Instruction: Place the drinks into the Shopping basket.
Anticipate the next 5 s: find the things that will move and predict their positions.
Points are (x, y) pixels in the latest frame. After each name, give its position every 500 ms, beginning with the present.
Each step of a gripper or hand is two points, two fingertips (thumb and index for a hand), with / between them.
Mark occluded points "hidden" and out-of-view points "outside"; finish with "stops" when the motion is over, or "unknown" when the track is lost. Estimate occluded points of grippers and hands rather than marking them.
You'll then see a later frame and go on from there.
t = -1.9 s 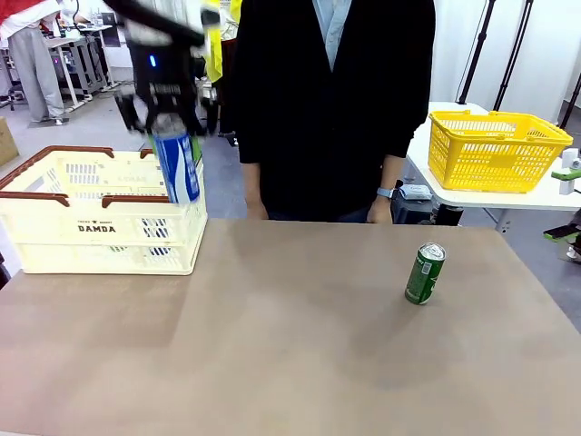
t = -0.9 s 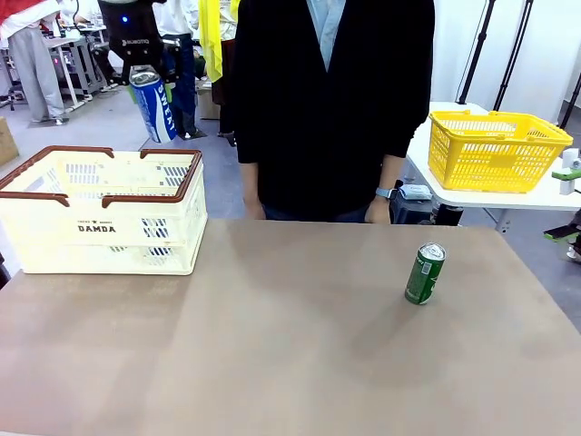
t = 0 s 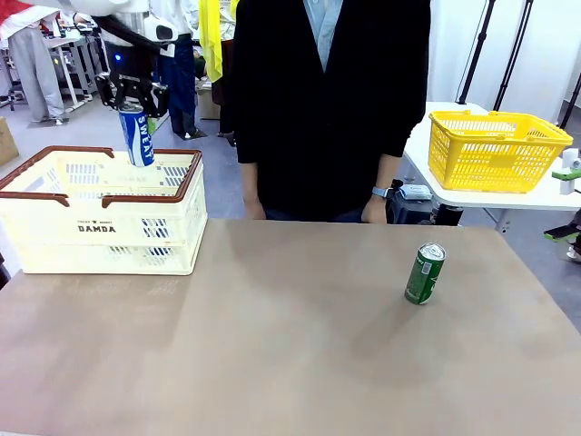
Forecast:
blue Pocari Sweat can: (137, 135) (140, 154) (142, 176) (142, 184) (148, 198) (160, 220) (163, 228) stops
hand on the right: (362, 221)/(369, 229) (361, 220)/(368, 228) (361, 220)/(368, 228) (352, 198)/(357, 206) (331, 93)/(332, 97) (322, 0)/(319, 0) (326, 0)/(322, 0) stops
robot's left gripper: (151, 134)/(128, 128) (152, 151)/(131, 147) (153, 172)/(133, 169) (154, 183)/(134, 180) (154, 188)/(134, 185) (159, 183)/(127, 179) (161, 168)/(128, 168) (95, 124)/(72, 147) outside stops

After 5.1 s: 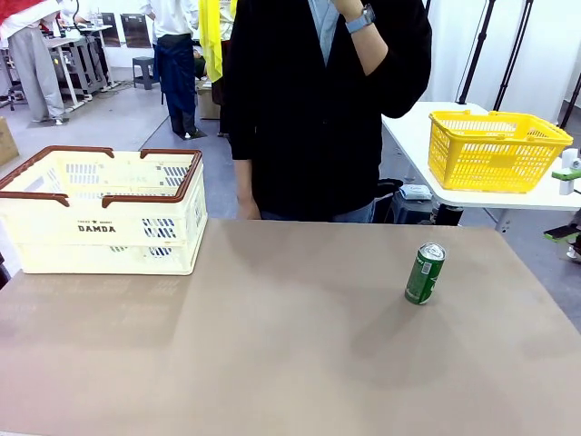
green soda can: (425, 273) (425, 273) (425, 273) (425, 273) (425, 273) (425, 273) (425, 273) (427, 273) (428, 272) (401, 241) (301, 272)
hand on the right: (327, 0)/(325, 0) (325, 58)/(328, 69) (348, 188)/(353, 197) (370, 223)/(377, 231) (366, 222)/(373, 230) (370, 222)/(376, 231) (371, 223)/(378, 232) (371, 223)/(378, 233) (371, 223)/(378, 233) (371, 223)/(378, 233) outside
robot's right gripper: (552, 237)/(556, 180) (539, 239)/(535, 186) (435, 238)/(398, 219) (444, 240)/(405, 228) (450, 245)/(410, 236) (451, 265)/(410, 259) (444, 271)/(407, 266) (437, 271)/(412, 268) (438, 268)/(412, 265) (411, 238)/(381, 234) (301, 271)/(273, 271)

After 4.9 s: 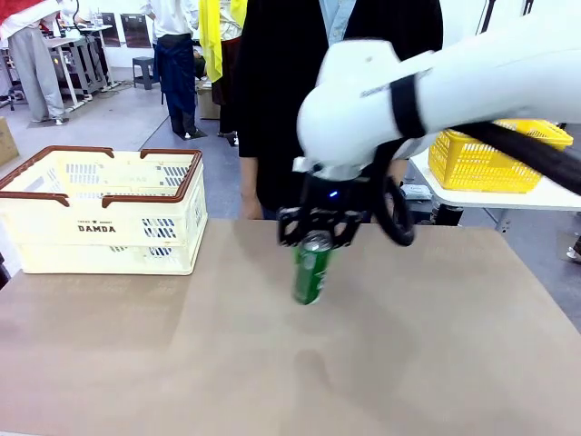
green soda can: (312, 268) (257, 288) (259, 290) (261, 298) stops
robot's left gripper: outside outside outside outside outside outside outside outside outside outside (67, 192)/(30, 225)
robot's right gripper: (320, 263)/(291, 262) (266, 279)/(238, 282) (268, 280)/(240, 285) (274, 274)/(230, 283) (310, 240)/(262, 237) (493, 150)/(460, 105) outside outside stops

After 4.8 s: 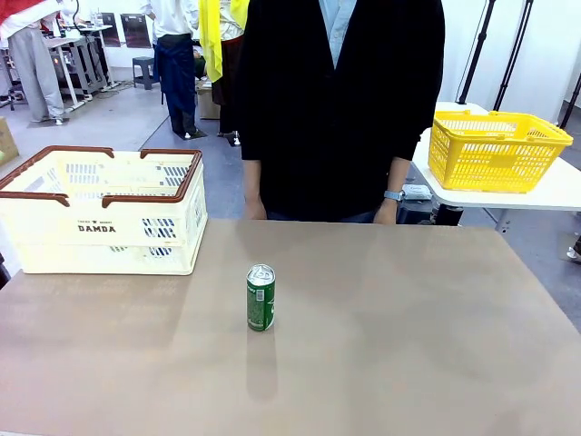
green soda can: (261, 298) (261, 298) (261, 298) (261, 298) (261, 298) (261, 298) (259, 296) (254, 288) (249, 280) (208, 247) (152, 208)
robot's left gripper: outside (186, 234)/(132, 257) (274, 243)/(223, 256) (278, 242)/(227, 255) (274, 271)/(225, 276) (281, 282)/(236, 284) (284, 289)/(239, 289) (278, 293)/(245, 292) (276, 295)/(248, 294) (230, 242)/(199, 240) (163, 201)/(130, 195)

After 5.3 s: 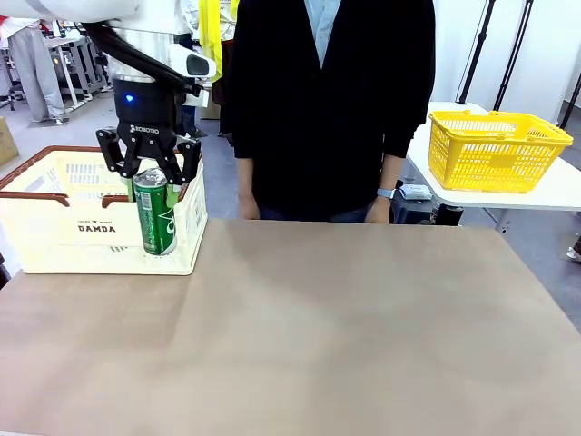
green soda can: (155, 212) (139, 136) (127, 127) (119, 157) (124, 185) (131, 196) (133, 198) (133, 200) (127, 232) (126, 238) (126, 238)
robot's left gripper: (170, 206)/(138, 200) (156, 130)/(126, 129) (142, 126)/(115, 127) (128, 148)/(103, 150) (136, 181)/(113, 184) (143, 192)/(120, 195) (145, 194)/(122, 196) (149, 190)/(112, 194) (143, 173)/(105, 177) (121, 137)/(78, 147) (41, 181)/(31, 202)

